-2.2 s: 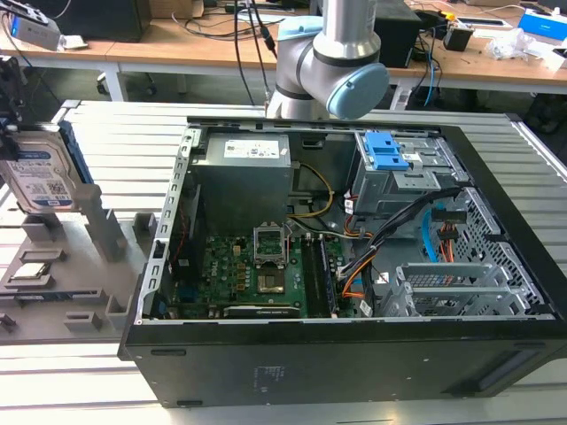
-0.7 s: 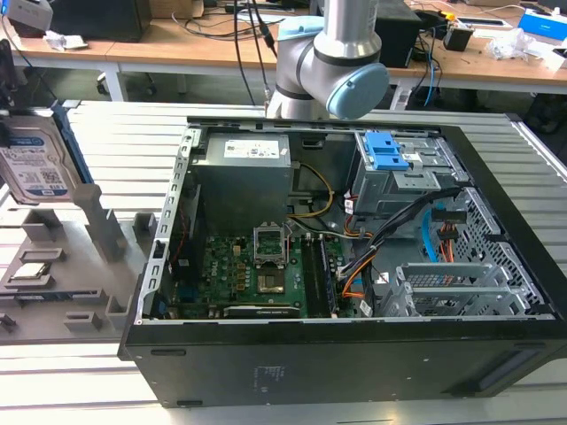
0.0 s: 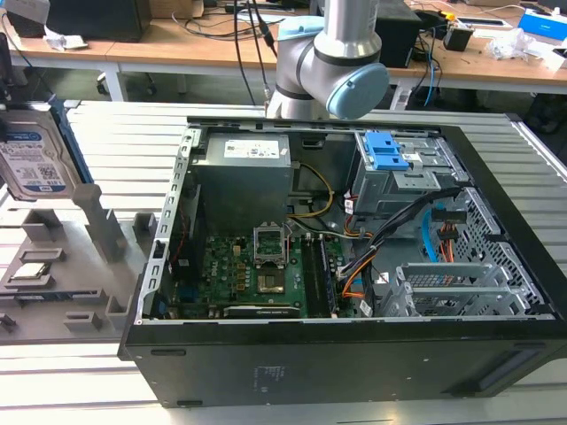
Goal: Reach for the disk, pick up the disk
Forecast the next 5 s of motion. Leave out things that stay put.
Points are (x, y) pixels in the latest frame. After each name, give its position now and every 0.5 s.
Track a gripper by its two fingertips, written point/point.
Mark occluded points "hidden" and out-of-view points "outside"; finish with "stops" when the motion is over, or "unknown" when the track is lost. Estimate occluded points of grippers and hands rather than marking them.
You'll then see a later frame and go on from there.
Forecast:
hard disk in blue caddy: (35, 151) (32, 148) (30, 145) (28, 141) (26, 137) (24, 133) (22, 128) (18, 121) (13, 112) (11, 107) (9, 102)

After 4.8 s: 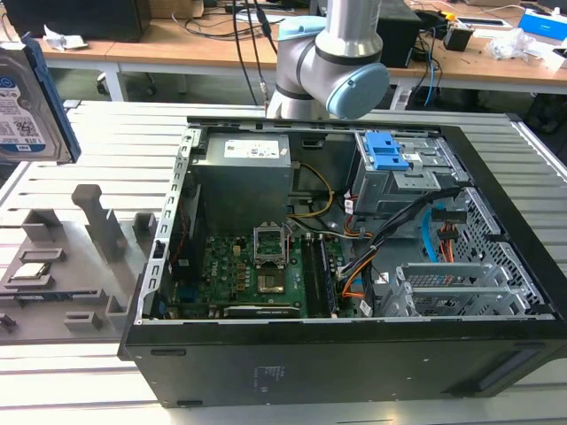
hard disk in blue caddy: (10, 104) (8, 99) (6, 94) (3, 88) (1, 83) (0, 78) (0, 72) (0, 67) (0, 61) stops

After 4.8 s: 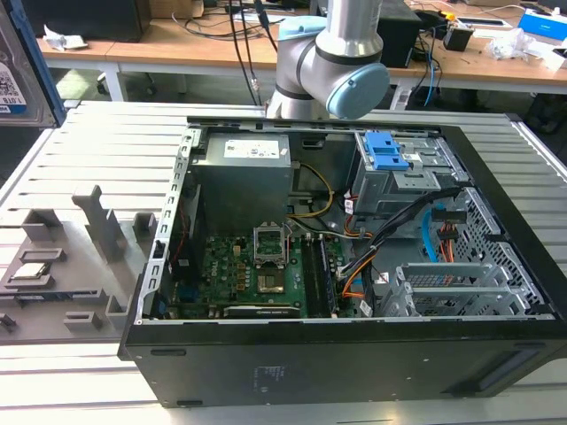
hard disk in blue caddy: (0, 58) (1, 58) (10, 59) (30, 60) (51, 61) (66, 62) (83, 62) (103, 63) (119, 63) (135, 64) (154, 65)
robot gripper: outside outside outside outside (10, 37)/(21, 28) (22, 38)/(33, 29) (41, 39)/(52, 30) (65, 40)/(74, 31) (83, 40)/(91, 31) (101, 41)/(108, 32) (122, 42)/(128, 33)

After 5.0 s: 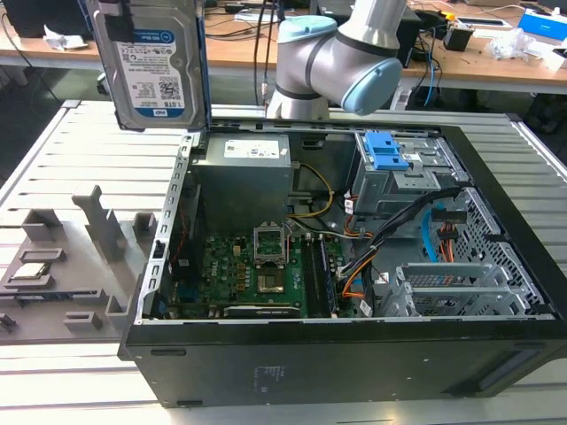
hard disk in blue caddy: (154, 65) (171, 65) (188, 66) (206, 66) (224, 67) (243, 67) (260, 68) (277, 68) (294, 69) (310, 69) (323, 70)
robot gripper: (122, 42)/(128, 33) (142, 42)/(147, 33) (161, 43)/(166, 34) (180, 44)/(184, 35) (199, 45)/(203, 36) (218, 46)/(221, 37) (237, 46)/(239, 38) (254, 47)/(256, 38) (272, 47)/(273, 39) (289, 48)/(289, 39) (303, 48)/(302, 40)

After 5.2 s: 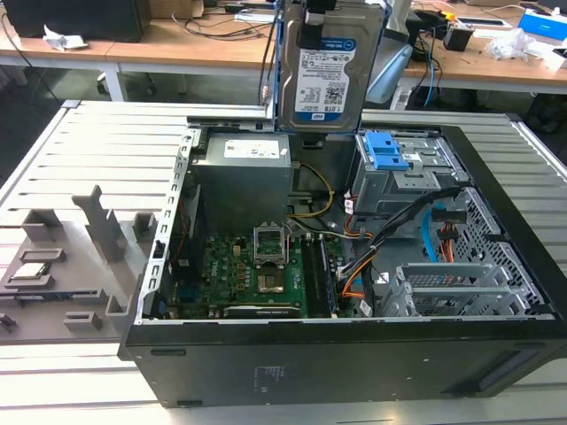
hard disk in blue caddy: (328, 70) (340, 71) (348, 71) (349, 71) (349, 71) (351, 73) (352, 76) (353, 78) (354, 82) (356, 86) (358, 89)
robot gripper: (308, 49)/(307, 40) (322, 50)/(321, 41) (331, 50)/(329, 42) (333, 50)/(331, 42) (333, 51)/(331, 42) (335, 53)/(332, 43) (335, 55)/(333, 46) (336, 58)/(333, 48) (337, 62)/(335, 52) (339, 66)/(336, 56) (340, 69)/(337, 59)

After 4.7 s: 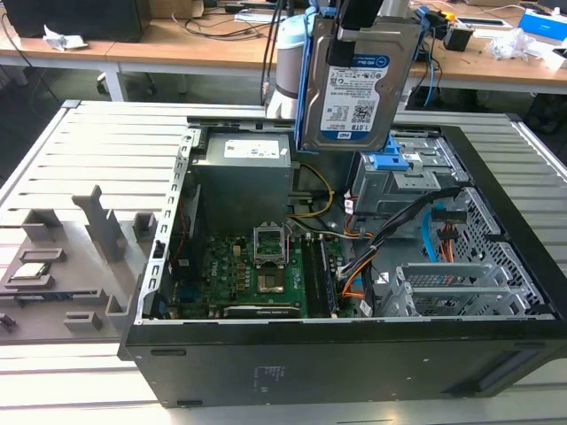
hard disk in blue caddy: (357, 87) (358, 91) (360, 94) (361, 97) (363, 100) (364, 103) (366, 106) (367, 112) (369, 117) (371, 121) (374, 129)
robot gripper: (339, 66)/(337, 57) (341, 70)/(338, 60) (342, 73)/(339, 63) (343, 76)/(340, 66) (344, 79)/(341, 68) (345, 82)/(342, 71) (347, 86)/(343, 75) (349, 91)/(345, 80) (351, 97)/(347, 85) (352, 101)/(349, 89) (355, 108)/(351, 96)

